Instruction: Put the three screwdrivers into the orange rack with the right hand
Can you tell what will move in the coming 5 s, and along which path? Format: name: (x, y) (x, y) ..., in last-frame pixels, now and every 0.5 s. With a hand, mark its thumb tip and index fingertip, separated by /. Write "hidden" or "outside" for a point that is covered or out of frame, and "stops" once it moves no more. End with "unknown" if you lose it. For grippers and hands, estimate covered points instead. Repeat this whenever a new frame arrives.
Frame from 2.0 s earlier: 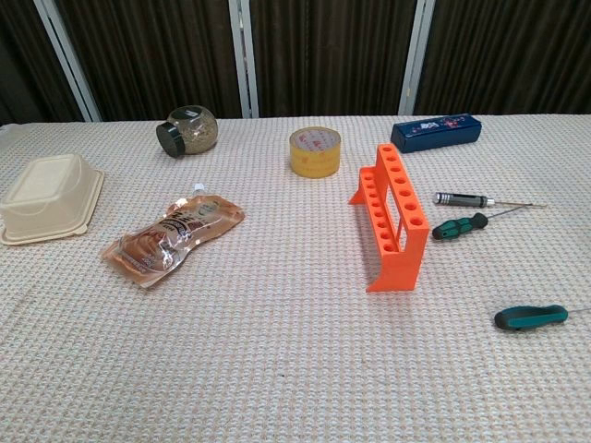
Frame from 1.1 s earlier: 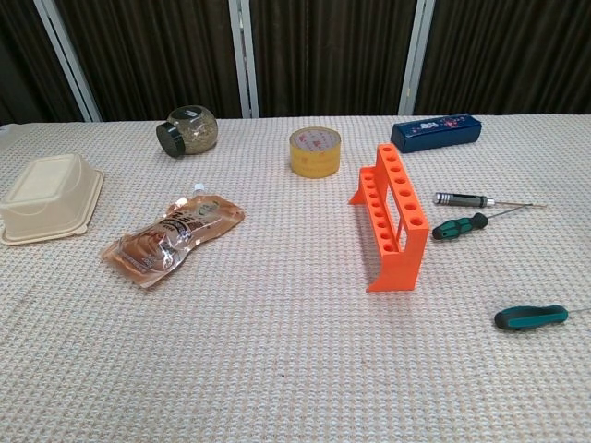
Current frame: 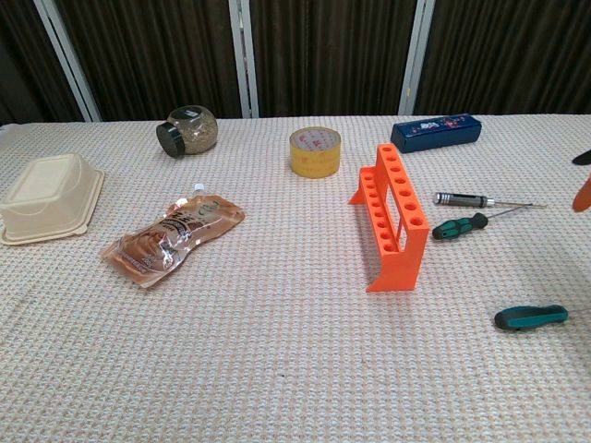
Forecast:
large teal and black screwdriver: (541, 317) (541, 317) (536, 318) (534, 318) (533, 319) (530, 311) (503, 230) (479, 138) (455, 83) (433, 113) (432, 137)
right robot hand: (589, 258)/(577, 208) (583, 315)/(545, 268) (554, 334)/(520, 298) (535, 340)/(505, 311) (528, 343)/(501, 317) (524, 334)/(501, 307) (500, 241)/(487, 212) (490, 119)/(476, 100) (472, 53)/(455, 45) (444, 87)/(430, 75) (443, 114)/(430, 99)

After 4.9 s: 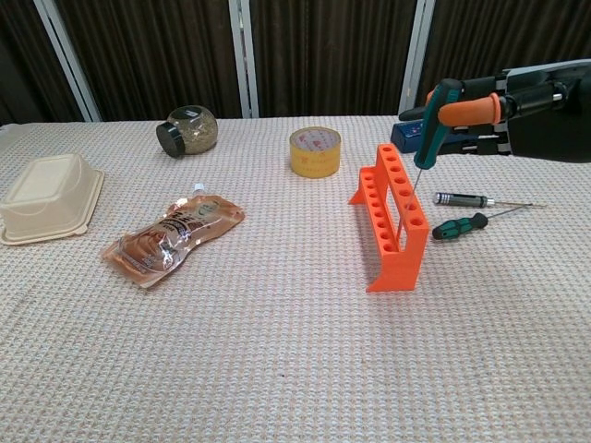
large teal and black screwdriver: (431, 138) (437, 134) (446, 128) (446, 137) (440, 163) (432, 186) (425, 197) (428, 202) stops
right robot hand: (441, 115)/(428, 100) (448, 110)/(434, 94) (456, 103)/(442, 88) (457, 113)/(442, 97) (450, 141)/(435, 124) (440, 166)/(426, 148) (435, 182)/(419, 161) (437, 186)/(404, 164) (454, 145)/(408, 93) (500, 102)/(466, 68) (493, 162)/(460, 128)

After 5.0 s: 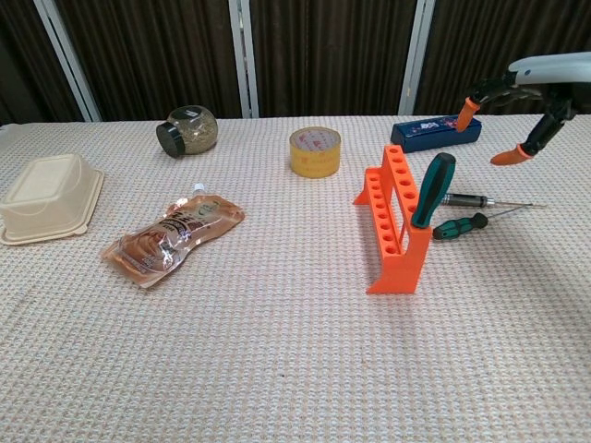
contoured green and black screwdriver: (468, 223) (468, 223) (468, 223) (468, 223) (484, 230) (504, 222) (504, 224) (504, 225) (506, 228) (505, 222) (501, 191)
right robot hand: (493, 162)/(460, 128) (473, 197)/(439, 160) (468, 225)/(438, 193) (476, 240)/(450, 217) (485, 242)/(470, 224) (525, 221)/(502, 203) (517, 225)/(492, 205) (513, 236)/(488, 216) (511, 243)/(490, 226) (507, 237)/(489, 219) (501, 201)/(490, 178)

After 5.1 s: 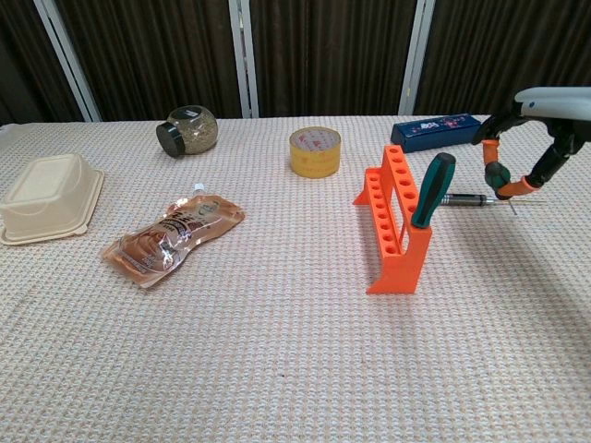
contoured green and black screwdriver: (501, 182) (499, 129) (492, 65) (458, 61) (440, 74) (434, 100) (427, 130) (416, 151) (409, 165) stops
right robot hand: (500, 191)/(491, 166) (501, 123)/(497, 90) (501, 53)/(496, 28) (465, 49)/(459, 24) (444, 64)/(440, 41) (439, 92)/(434, 68) (431, 123)/(425, 97) (421, 138)/(409, 118) (414, 131)/(392, 118) (436, 86)/(411, 69) (476, 72)/(452, 53)

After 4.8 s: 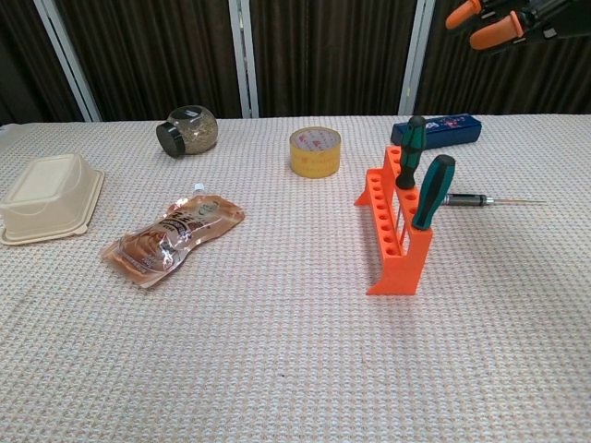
black and silver screwdriver: (475, 200) (475, 200) (475, 200) (475, 200) (475, 200) (475, 200) (475, 200) (474, 198) (501, 196) (528, 199) (525, 205)
right robot hand: (472, 42)/(448, 24) (483, 118)/(459, 96) (462, 161)/(441, 138) (467, 170)/(450, 146) (469, 186)/(451, 161) (466, 198)/(446, 173) (463, 204)/(444, 180) (464, 203)/(453, 186) (498, 203)/(492, 191) (526, 207)/(514, 193) (515, 213)/(495, 196)

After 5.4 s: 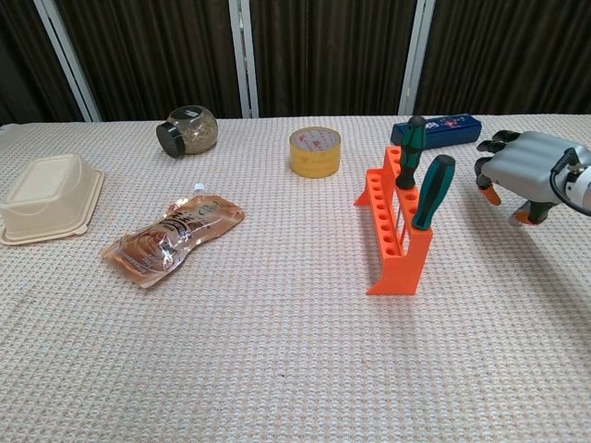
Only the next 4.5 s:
black and silver screwdriver: (525, 208) (533, 207) (535, 206) (537, 206) (537, 206) (536, 205) (533, 203) (529, 201) (519, 185) (517, 162)
right robot hand: (516, 216)/(497, 203) (534, 217)/(510, 199) (544, 225)/(521, 208) (542, 227)/(522, 207) (541, 225)/(522, 205) (539, 222)/(521, 204) (531, 215)/(518, 206) (527, 212)/(515, 204) (518, 197)/(507, 185) (520, 165)/(512, 148)

